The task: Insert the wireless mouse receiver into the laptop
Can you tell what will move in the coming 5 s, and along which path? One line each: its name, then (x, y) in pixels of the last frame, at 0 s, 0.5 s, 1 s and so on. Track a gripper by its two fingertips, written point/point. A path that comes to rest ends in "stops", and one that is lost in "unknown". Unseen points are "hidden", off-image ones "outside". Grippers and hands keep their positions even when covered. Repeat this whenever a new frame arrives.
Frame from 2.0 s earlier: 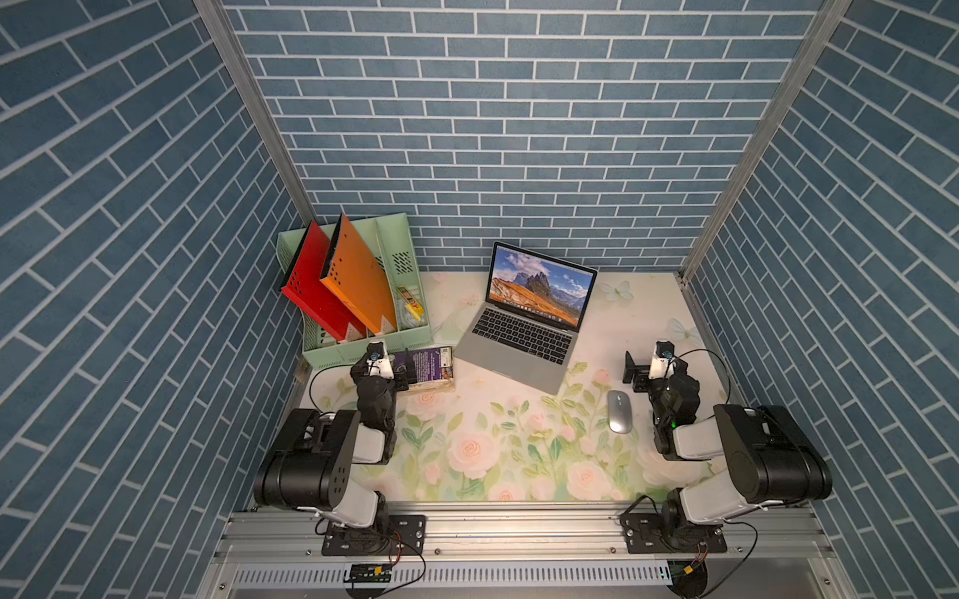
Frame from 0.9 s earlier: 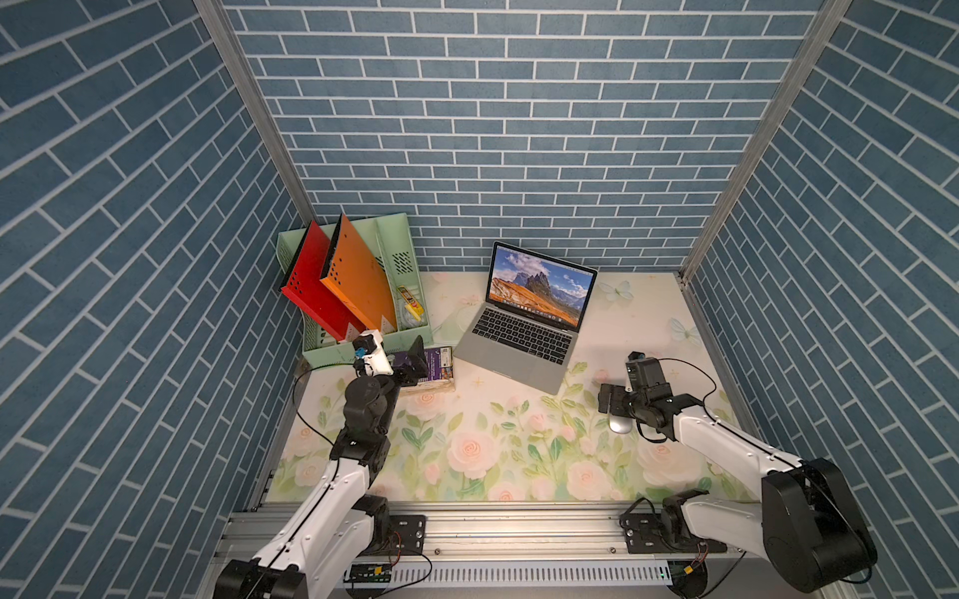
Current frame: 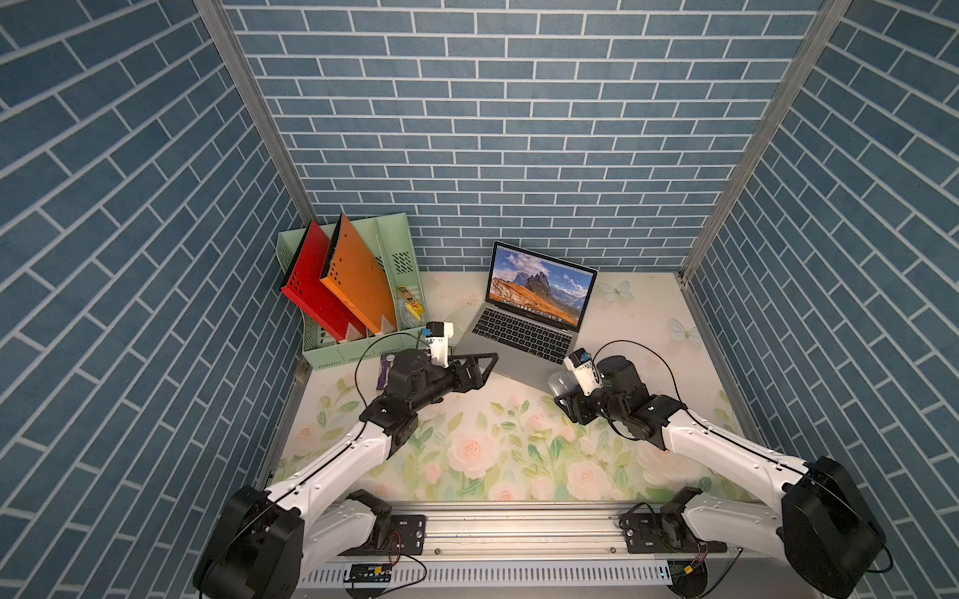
silver wireless mouse: (562, 386) (532, 392) (516, 398) (515, 399) (514, 398) (519, 387) (515, 401) (513, 413) (507, 411) (501, 408) (496, 404)
robot's left gripper: (473, 357)/(497, 356) (506, 385)/(520, 380) (512, 396)/(517, 392) (505, 399)/(508, 391) (502, 400)/(506, 387) (467, 380)/(489, 376) (491, 390)/(505, 411) (508, 406)/(511, 414) (511, 415)/(514, 421) (493, 407)/(498, 408) (494, 403)/(500, 403)
robot's right gripper: (556, 400)/(573, 390) (518, 408)/(527, 387) (513, 415)/(527, 381) (513, 415)/(526, 384) (516, 400)/(519, 393) (520, 392)/(525, 384) (515, 417)/(515, 410) (518, 428)/(518, 422) (518, 426)/(519, 416) (534, 397)/(549, 391) (513, 402)/(532, 400)

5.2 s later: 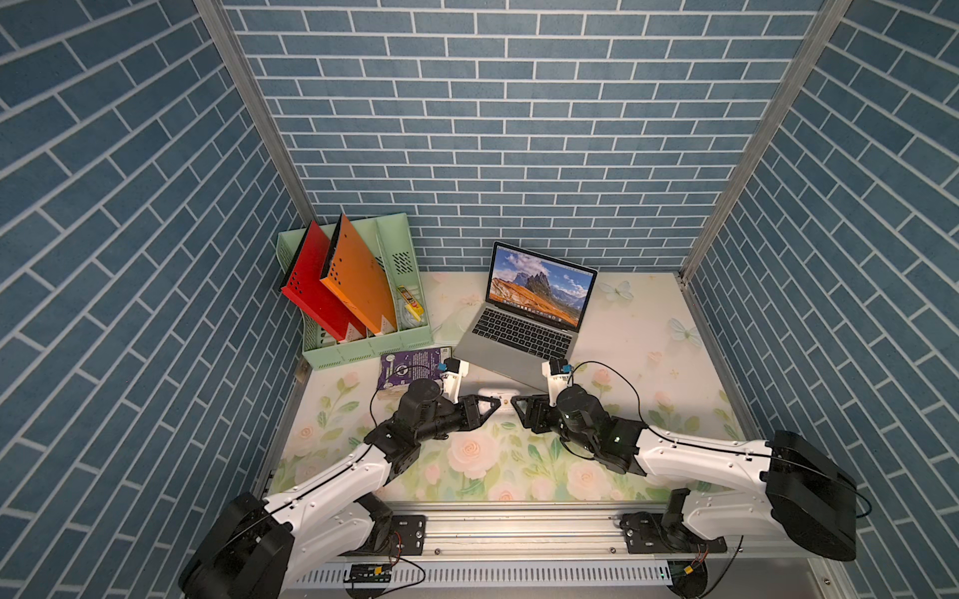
silver wireless mouse: (494, 403) (489, 403) (485, 406) (485, 406) hidden hidden hidden hidden hidden (448, 436) (448, 436)
robot's left gripper: (494, 404)/(500, 403) (489, 404)/(495, 402) (483, 410)/(490, 407) (481, 409)/(489, 407) (477, 406)/(484, 404) (465, 400)/(474, 398) (434, 425)/(445, 426) (442, 428)/(473, 439) (450, 407)/(488, 410) (414, 390)/(450, 380) (419, 390)/(455, 381)
robot's right gripper: (512, 400)/(532, 398) (505, 399)/(526, 397) (501, 403)/(526, 398) (503, 405)/(528, 399) (514, 405)/(540, 398) (539, 407)/(569, 401) (556, 390)/(591, 388) (559, 393)/(594, 391) (516, 390)/(537, 381) (479, 405)/(496, 394) (493, 417)/(509, 406)

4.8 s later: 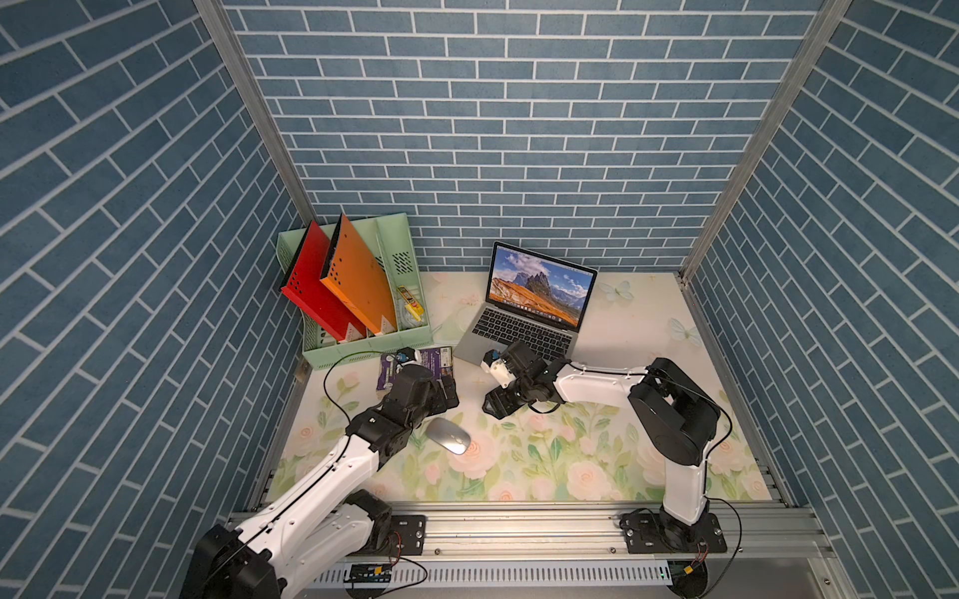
robot's left gripper: (417, 392)/(453, 382) (422, 390)/(458, 381) (436, 383)/(469, 377) (439, 391)/(470, 385) (450, 394)/(475, 389) (487, 407)/(499, 401) (498, 406)/(503, 402) (502, 408)/(503, 407) (497, 403)/(497, 401) stops
robot's right gripper: (484, 409)/(502, 398) (496, 433)/(509, 420) (509, 416)/(518, 399) (506, 420)/(512, 407) (504, 413)/(506, 409) (504, 413)/(506, 409) (503, 409)/(504, 404) (504, 414)/(510, 400) (509, 412)/(516, 397) (500, 411)/(504, 400) (499, 407)/(500, 402)

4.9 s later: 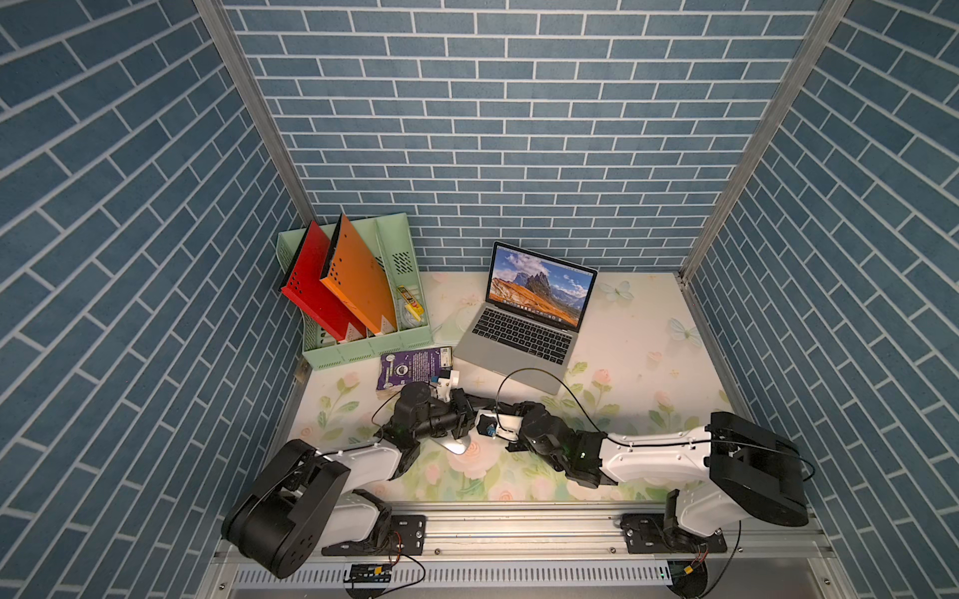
small USB receiver: hidden hidden (515, 392) (509, 418) (513, 429) (516, 429) (516, 417) (510, 410) (508, 408) (508, 408) hidden
robot's left gripper: (495, 405)/(496, 403) (494, 405)/(496, 395) (482, 384)/(495, 387) (508, 405)/(518, 417) (515, 421)/(518, 428) (515, 423)/(516, 424) (514, 417)/(516, 418) (514, 407)/(515, 407) stops
robot's right gripper: (498, 408)/(500, 402) (501, 403)/(503, 400) (517, 388)/(519, 386) (511, 421)/(511, 419) (515, 428)/(514, 426) (517, 431)/(517, 429) (520, 428)/(522, 409) (518, 421)/(525, 403) (518, 416)/(521, 407) stops

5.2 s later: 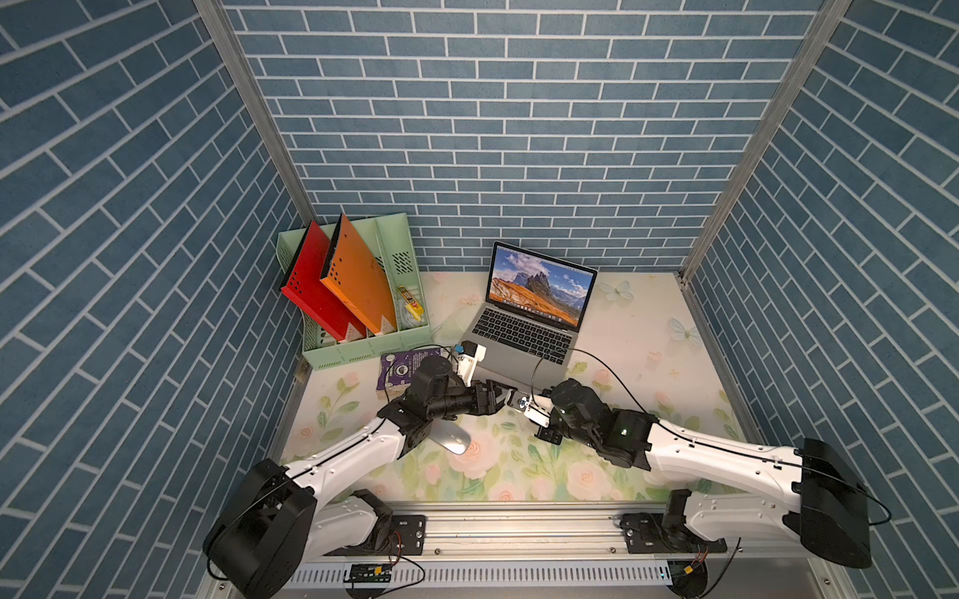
robot's left gripper: (501, 391)/(517, 391) (468, 317)/(497, 315) (468, 304)/(495, 302) (481, 304)/(503, 304) (489, 300)/(509, 301) stops
robot's right gripper: (524, 406)/(527, 400) (575, 369)/(578, 365) (575, 367)/(578, 364) (562, 378)/(565, 374) (588, 371)/(591, 368) (582, 362)/(585, 359) stops

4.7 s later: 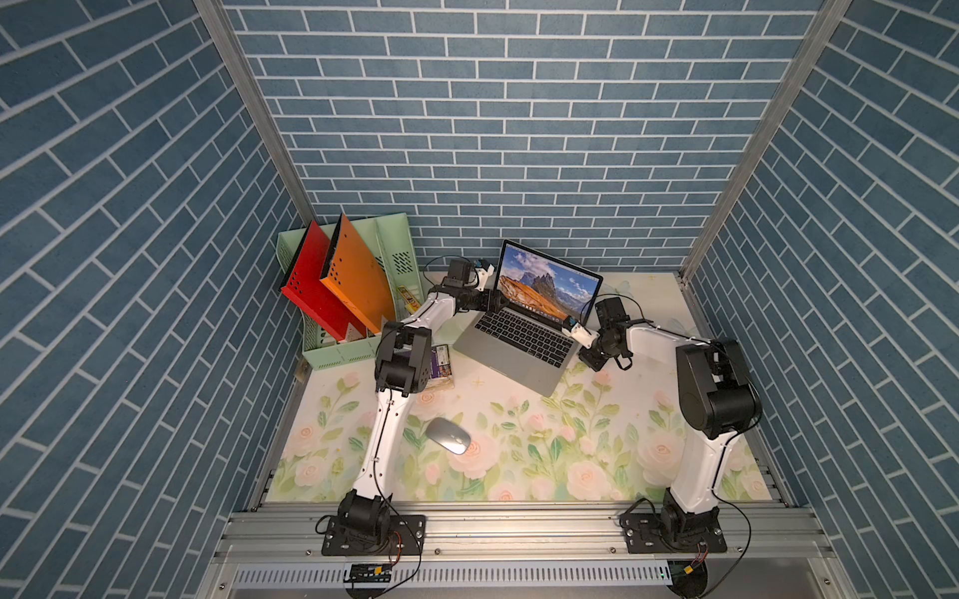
robot's right gripper: (581, 359)/(584, 356) (579, 359)/(582, 356) (579, 357)/(582, 354) (578, 358)/(580, 355) (578, 355)/(580, 352) (580, 359)/(583, 355) (579, 358)/(582, 354) (578, 358)/(581, 354) (578, 358)/(580, 354) (575, 354)/(576, 351) (566, 346)/(568, 344)

